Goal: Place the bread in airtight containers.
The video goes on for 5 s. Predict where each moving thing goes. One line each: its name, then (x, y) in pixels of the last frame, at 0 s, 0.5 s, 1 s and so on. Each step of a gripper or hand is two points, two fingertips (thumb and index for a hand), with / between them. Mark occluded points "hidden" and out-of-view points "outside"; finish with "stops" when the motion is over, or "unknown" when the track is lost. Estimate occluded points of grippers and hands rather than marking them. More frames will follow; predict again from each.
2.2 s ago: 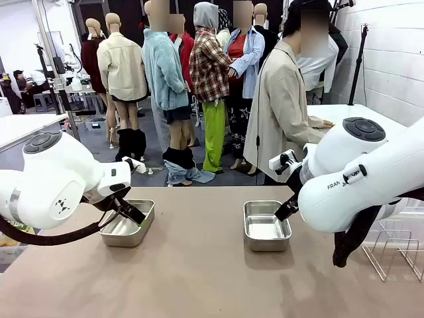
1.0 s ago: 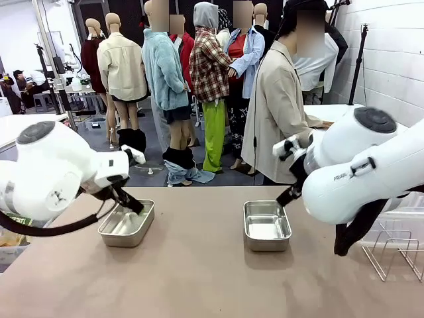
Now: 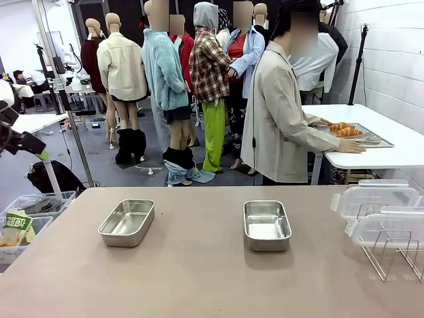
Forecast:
metal baking tray: (348, 136) (339, 130) (331, 128) (308, 132) (282, 137) (260, 142) (250, 148) (240, 155) (231, 160) (225, 163) (218, 166)
metal tongs: (358, 139) (347, 134) (331, 131) (300, 133) (264, 136) (233, 140) (220, 144) (207, 148) (195, 152) (187, 156) (180, 160)
golden croissant: (349, 133) (338, 127) (330, 124) (306, 128) (277, 133) (253, 139) (244, 145) (234, 151) (226, 157) (219, 160) (213, 163)
golden croissant: (342, 127) (334, 122) (332, 120) (315, 125) (293, 131) (274, 138) (267, 145) (260, 153) (253, 159) (247, 162) (241, 164)
hand on the left: (357, 143)/(366, 148) (343, 137)/(349, 142) (323, 134)/(328, 138) (290, 135)/(292, 140) (253, 138)/(252, 143) (221, 140)/(218, 146) (210, 143)/(205, 149) (199, 146)/(193, 152) (188, 149)/(182, 155) (180, 155)/(173, 160) (171, 160)/(165, 165)
hand on the right: (327, 125)/(333, 123) (320, 119)/(326, 118) (323, 116)/(329, 115) (313, 121)/(318, 120) (298, 127)/(304, 127) (286, 134)/(292, 135) (283, 144)/(290, 145) (280, 153)/(287, 155) (276, 161)/(284, 163) (270, 162)/(279, 164) (265, 163)/(273, 166)

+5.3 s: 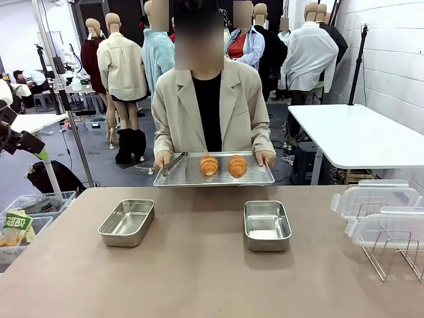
metal baking tray: (214, 168) (221, 166) (238, 164) (238, 162) (236, 161) (233, 160) (233, 160) (234, 160) (233, 160) stops
metal tongs: (175, 163) (184, 159) (199, 156) (199, 154) (197, 153) (195, 153) (195, 153) (196, 153) (194, 153) (195, 159) (194, 153)
golden croissant: (209, 165) (217, 163) (233, 160) (232, 158) (230, 157) (228, 157) (228, 158) stops
golden croissant: (237, 166) (244, 165) (260, 162) (260, 160) (257, 159) (256, 159) (256, 159) (256, 159) (254, 160) stops
hand on the left: (166, 163)/(160, 168) (176, 158)/(168, 164) (191, 156)/(184, 162) (190, 154)/(184, 160) (190, 152)/(182, 159) (189, 151)/(182, 158) (189, 152)/(182, 158) (190, 152)/(182, 158) (200, 143)/(189, 149) (192, 156)/(209, 156) (189, 146)/(203, 146)
hand on the right: (261, 164)/(270, 166) (270, 165)/(278, 167) (284, 162)/(291, 164) (283, 160)/(291, 162) (281, 159)/(289, 161) (280, 159)/(288, 161) (280, 159)/(288, 161) (280, 158)/(288, 161) (279, 159)/(286, 162) stops
robot's left gripper: (44, 156)/(17, 151) (44, 156)/(17, 151) (72, 156)/(46, 149) (102, 161)/(76, 157) (106, 169)/(79, 166) (106, 190)/(81, 187) (115, 207)/(92, 204) (123, 216)/(101, 213) (126, 226)/(106, 223) (124, 226)/(113, 224) (120, 225)/(118, 225)
robot's right gripper: outside outside outside/(414, 119) (369, 132)/(334, 132) (359, 145)/(325, 147) (331, 177)/(300, 180) (305, 212)/(276, 214) (299, 220)/(271, 221) (296, 229)/(270, 230) (289, 226)/(278, 227) (286, 226)/(285, 226)

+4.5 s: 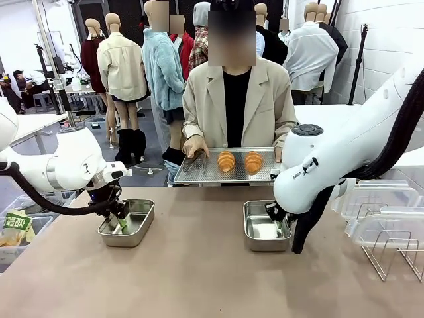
stainless steel container: (127, 223) (129, 224) (130, 225) (130, 225) (134, 220) (135, 207) (135, 194) (135, 189) stops
stainless steel container: (266, 225) (270, 225) (272, 224) (271, 224) (270, 221) (272, 207) (274, 193) (274, 187) stops
metal tongs: (195, 159) (194, 153) (206, 142) (218, 148) (219, 148) (216, 147) (213, 146) (193, 147) (163, 150) (152, 155) (164, 144)
golden croissant: (226, 162) (226, 160) (227, 162) (227, 163) (227, 163) (224, 160) (221, 157) (197, 158) (159, 163) (143, 177) (141, 187)
hand on the left: (192, 156)/(209, 156) (189, 146)/(203, 146) (196, 140)/(211, 133) (208, 145)/(223, 140) (209, 146)/(225, 142) (206, 145)/(220, 139) (203, 144)/(215, 137) (186, 144)/(199, 140) (160, 144)/(176, 146) (151, 147)/(167, 152) (159, 143)/(174, 144)
robot's left gripper: (124, 226)/(113, 224) (120, 225)/(118, 225) (121, 226)/(121, 226) (121, 226)/(121, 226) (126, 219)/(126, 219) (125, 189)/(124, 189) stops
robot's right gripper: (289, 226)/(278, 227) (286, 226)/(285, 226) (291, 224)/(290, 224) (289, 224)/(288, 224) (289, 220)/(288, 220) (291, 192)/(290, 192) stops

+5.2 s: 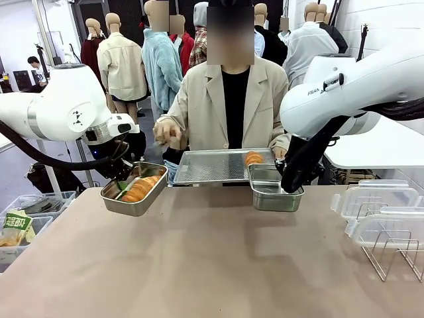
stainless steel container: (135, 189) (135, 189) (135, 189) (135, 190) (134, 191) (122, 217) (122, 230) stops
metal baking tray: (231, 166) (226, 167) (221, 169) (220, 169) (221, 168) (227, 168) (227, 168) (228, 168) stops
metal tongs: (170, 138) (183, 149) (196, 160) (203, 164) (207, 163) (214, 162) (215, 162) (215, 161) (215, 159) (223, 155) (236, 152)
golden croissant: (140, 190) (140, 190) (140, 190) (140, 191) (140, 192) (129, 218) (130, 229) stops
golden croissant: (253, 161) (249, 162) (244, 164) (243, 164) (244, 164) (251, 164) (252, 164) (252, 164) stops
hand on the left: (164, 140)/(178, 140) (174, 150)/(186, 146) (184, 159)/(194, 152) (190, 162)/(200, 155) (193, 162)/(205, 154) (201, 160)/(213, 154) (202, 159)/(214, 153) (203, 160)/(214, 153) (204, 159)/(215, 151) (212, 155)/(223, 146) (225, 153)/(234, 144)
hand on the right: (277, 158)/(284, 158) (272, 159)/(279, 160) (267, 160)/(274, 161) (266, 161)/(274, 162) (269, 161)/(276, 162) (276, 161)/(283, 162) stops
robot's left gripper: (124, 188)/(123, 188) (124, 188)/(123, 188) (124, 188)/(123, 188) (124, 188)/(123, 188) (123, 191)/(122, 191) (111, 217)/(111, 217) (111, 231)/(111, 231) (115, 227)/(106, 226) (101, 197)/(80, 195) (64, 183)/(37, 183) (58, 186)/(30, 188)

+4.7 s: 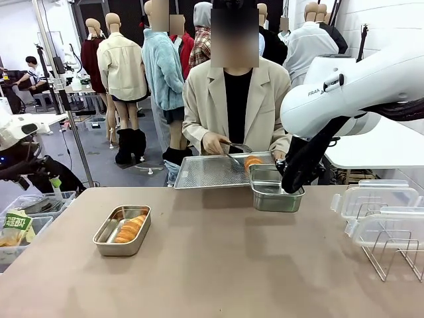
stainless steel container: (275, 188) (275, 188) (275, 188) (275, 188) (275, 188) (275, 188) (275, 188) (275, 188) (275, 188) (272, 196) (267, 206)
metal baking tray: (230, 170) (231, 170) (233, 167) (235, 166) (237, 168) (228, 170) (218, 172) (212, 170) (211, 168) (225, 164) (225, 164)
metal tongs: (232, 152) (239, 152) (233, 134) (240, 142) (249, 152) (230, 160) (215, 164) (211, 162) (213, 162) (226, 158) (224, 158)
golden croissant: (254, 165) (256, 164) (251, 140) (254, 150) (268, 183) (267, 186) (266, 187) (266, 187) (266, 187) (263, 195) (260, 206)
hand on the left: (221, 152)/(231, 143) (228, 153)/(236, 145) (221, 137)/(227, 127) (230, 148)/(238, 137) (232, 155)/(243, 142) (216, 162)/(224, 151) (202, 166)/(209, 157) (197, 166)/(203, 156) (199, 164)/(205, 155) (209, 160)/(216, 150) (206, 156)/(214, 148)
hand on the right: (277, 160)/(284, 161) (278, 160)/(285, 161) (279, 159)/(286, 160) (281, 158)/(288, 159) (282, 158)/(288, 159) (273, 161)/(280, 161) (264, 163)/(272, 164) (258, 163)/(266, 164) (257, 163)/(266, 164) (270, 161)/(278, 163) (272, 162)/(279, 164)
robot's right gripper: (293, 191)/(292, 191) (293, 191)/(291, 191) (293, 191)/(291, 191) (293, 191)/(291, 191) (293, 191)/(291, 191) (293, 191)/(291, 191) (293, 191)/(291, 191) (293, 191)/(291, 191) (293, 191)/(291, 191) (289, 199)/(288, 199) (285, 210)/(284, 210)

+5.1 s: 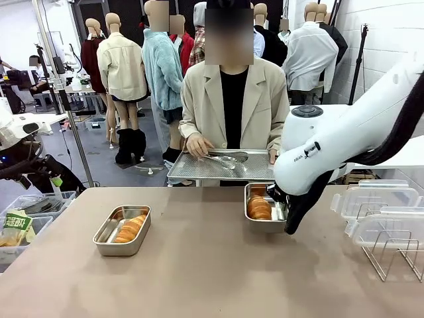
metal baking tray: (225, 164) (225, 165) (223, 164) (228, 165) (245, 158) (278, 143) (312, 135) (332, 137) (353, 140) (359, 139) (359, 139)
metal tongs: (223, 158) (221, 159) (218, 158) (219, 158) (236, 151) (273, 139) (299, 133) hidden hidden hidden (344, 137)
hand on the left: (205, 155)/(214, 147) (178, 155)/(172, 163) (180, 159)/(172, 162) (184, 164)/(175, 169) (207, 160)/(200, 166) (255, 147)/(250, 153) (301, 141)/(295, 146) (331, 143)/(323, 148) (361, 145)/(352, 150) (370, 146)/(360, 152) outside
hand on the right: (272, 162)/(280, 164) (271, 162)/(278, 164) (269, 158)/(276, 160) (269, 156)/(275, 157) (277, 147)/(283, 146) (291, 131)/(296, 131) (297, 123)/(303, 124) outside outside outside outside
robot's right gripper: (284, 209)/(283, 208) (288, 206)/(279, 205) (299, 189)/(276, 186) (328, 163)/(296, 166) (331, 159)/(299, 162) stops

